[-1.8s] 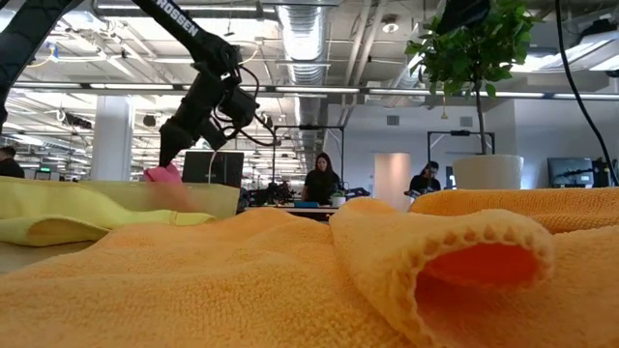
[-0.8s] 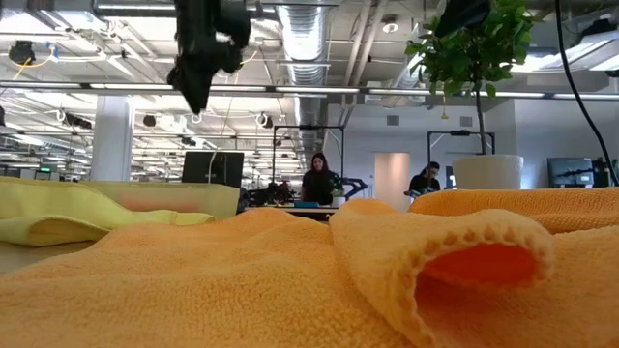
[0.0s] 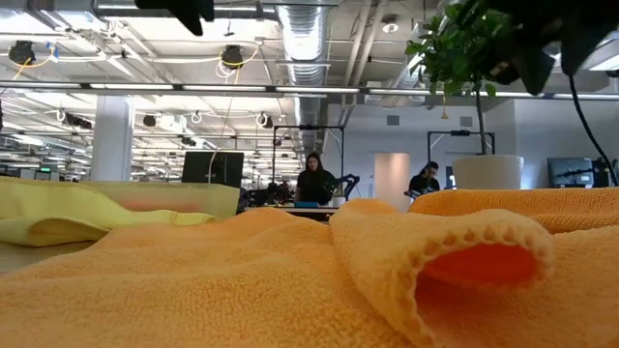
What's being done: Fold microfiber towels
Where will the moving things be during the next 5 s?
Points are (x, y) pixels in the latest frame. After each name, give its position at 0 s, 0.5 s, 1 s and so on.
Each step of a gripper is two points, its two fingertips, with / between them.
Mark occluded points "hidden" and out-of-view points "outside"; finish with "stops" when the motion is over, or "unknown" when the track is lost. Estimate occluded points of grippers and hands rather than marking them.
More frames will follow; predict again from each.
orange towel with white tag: (527, 211) (527, 211) (524, 211) (510, 211) (508, 211) (492, 211) (473, 212) stops
orange towel with curled edge: (339, 280) (339, 280) (341, 280) (352, 280) stops
robot's left gripper: (201, 37)/(210, 24) (201, 21)/(209, 7) (201, 17)/(209, 1) (203, 15)/outside (204, 16)/(213, 1) (205, 16)/(214, 1) (205, 16)/(215, 1) (246, 63)/(260, 49) (309, 168)/(316, 163) (306, 217)/(312, 219) (307, 222)/(311, 223)
robot's right gripper: (571, 75)/(532, 97) (576, 166)/(532, 180) (531, 248)/(505, 251) (416, 220)/(417, 216) (434, 185)/(422, 191) (416, 242)/(408, 243) (383, 221)/(388, 219) (385, 60)/(381, 77) outside outside outside/(425, 16)

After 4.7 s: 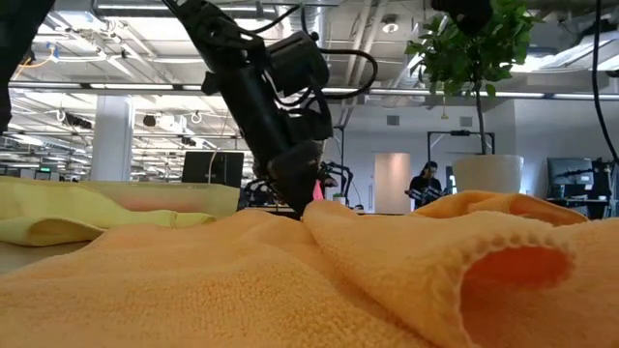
orange towel with white tag: (469, 212) (469, 212) (378, 182) (286, 153) (251, 151) (309, 121) (318, 115) (326, 109) (328, 107) stops
robot's left gripper: (309, 217)/(314, 220) (304, 226)/(305, 226) (279, 147)/(279, 147) (252, 18)/(252, 18) (249, 4)/(249, 4) outside outside outside outside outside outside
robot's right gripper: outside/(429, 7) outside/(423, 19) (417, 46)/(406, 58) (380, 35)/(373, 46) (342, 41)/(332, 52) (351, 20)/(341, 32) (348, 39)/(351, 43) (347, 33)/(354, 38) (353, 40)/(363, 42) (355, 62)/(363, 62) (364, 93)/(371, 91)

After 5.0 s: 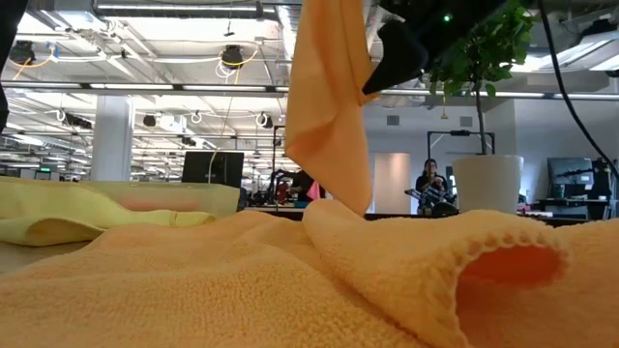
orange towel with white tag: (330, 102) (327, 101) (325, 101) (326, 102) (349, 116) (354, 121) (356, 125) (358, 128) (366, 128) (371, 124) (379, 155)
robot's left gripper: outside outside outside outside (265, 47)/(265, 47) (284, 52)/(284, 52) (296, 50)/(296, 50) (279, 40)/(279, 40) (263, 28)/(263, 28) (257, 30)/(257, 30) (244, 72)/(244, 72)
robot's right gripper: (364, 93)/(371, 91) (368, 95)/(370, 94) (389, 61)/(390, 61) (415, 35)/(415, 35) (423, 37)/(423, 37) (422, 25)/(422, 25) (425, 29)/(426, 29) (459, 56)/(459, 56) (498, 72)/(497, 72) (540, 71)/(540, 72) (551, 122)/(550, 123)

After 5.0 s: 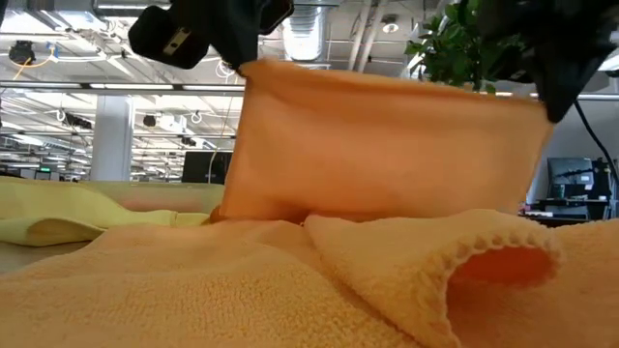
orange towel with white tag: (379, 155) (334, 178) (317, 195) (317, 202) (314, 212) stops
robot's left gripper: (244, 72)/(244, 72) (226, 117)/(226, 117) (210, 160)/(210, 160) (216, 180)/(216, 180) (215, 180)/(229, 180) (243, 157)/(254, 151) (249, 154)/(251, 151) (237, 188)/(238, 192) (221, 210)/(220, 216) (220, 239)/(220, 247) (210, 215)/(210, 215)
robot's right gripper: (551, 122)/(550, 123) (458, 164)/(458, 164) (420, 185)/(420, 185) (413, 186)/(413, 185) (403, 184)/(402, 178) (426, 165)/(422, 169) (428, 153)/(422, 161) (431, 150)/(423, 159) (421, 147)/(415, 156) stops

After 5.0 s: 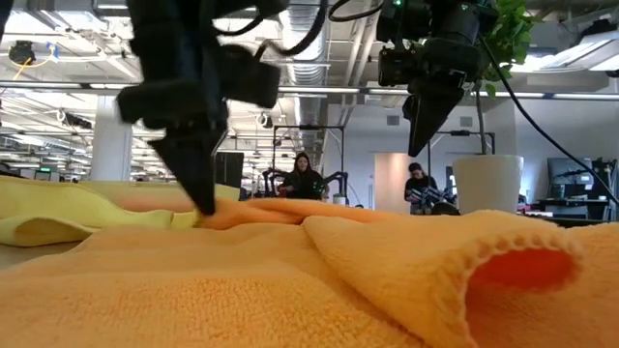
orange towel with white tag: (311, 214) (320, 208) (328, 202) (339, 201) (353, 207) (360, 208) stops
robot's left gripper: (210, 215)/(210, 215) (279, 164)/(279, 164) (345, 168)/(345, 168) (385, 179)/(385, 179) (422, 194)/(422, 194) (423, 193)/(422, 194) (404, 169)/(405, 167) (342, 89)/(343, 77) (299, 18)/(304, 7) outside outside
robot's right gripper: (416, 147)/(411, 156) (419, 137)/(414, 147) (419, 87)/(417, 102) (427, 78)/(426, 92) (435, 78)/(435, 91) (435, 78)/(435, 91) (443, 80)/(441, 93) (472, 57)/(454, 73) (404, 96)/(385, 103) (362, 168)/(350, 165) (338, 212)/(320, 197)

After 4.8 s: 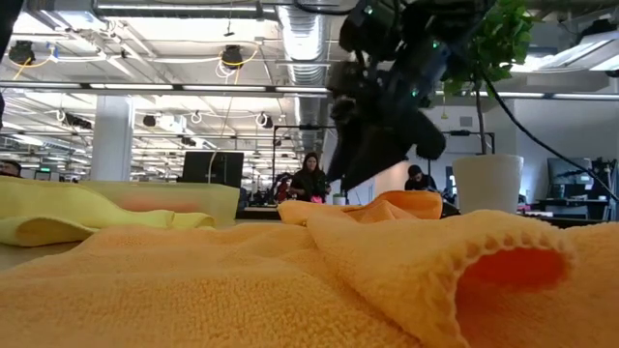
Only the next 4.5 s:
orange towel with white tag: (362, 209) (362, 210) (362, 210) (373, 210) (378, 210) (377, 211) (376, 204) (380, 205) (385, 207) (389, 208)
robot's right gripper: (343, 193)/(328, 182) (332, 218)/(316, 200) (336, 210)/(328, 191) (377, 216)/(373, 201) (358, 207)/(346, 195) (352, 210)/(346, 201) (371, 190)/(371, 190) (394, 197)/(395, 196) (403, 200)/(407, 199) (410, 168)/(413, 167)

